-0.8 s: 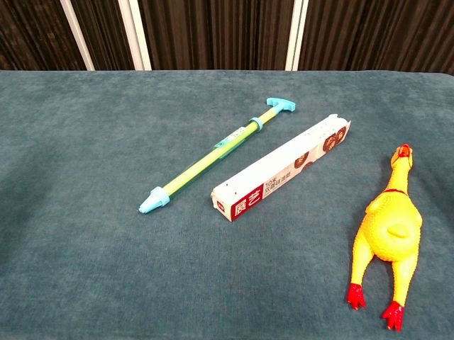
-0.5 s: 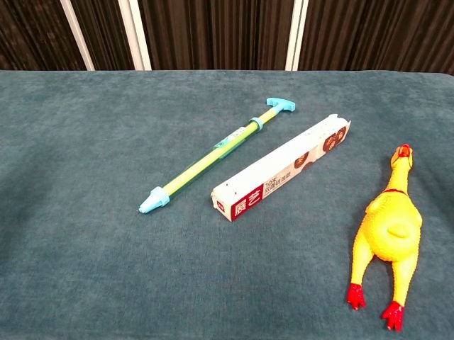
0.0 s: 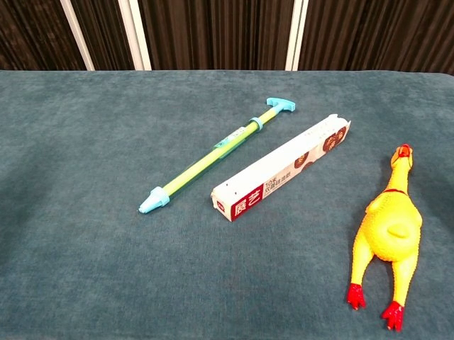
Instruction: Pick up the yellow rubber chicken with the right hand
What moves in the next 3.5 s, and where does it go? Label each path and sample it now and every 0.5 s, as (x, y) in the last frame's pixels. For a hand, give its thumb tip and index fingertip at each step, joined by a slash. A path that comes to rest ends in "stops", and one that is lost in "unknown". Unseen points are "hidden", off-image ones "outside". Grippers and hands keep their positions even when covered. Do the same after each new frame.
yellow rubber chicken: (389, 233) (389, 233) (389, 233) (389, 233) (389, 233) (382, 216) (365, 138) (349, 49)
right robot hand: outside outside (438, 227)/(360, 141) (427, 260)/(340, 188) (413, 266)/(345, 218) (398, 246)/(349, 205) (372, 169)/(339, 121) (346, 82)/(325, 29)

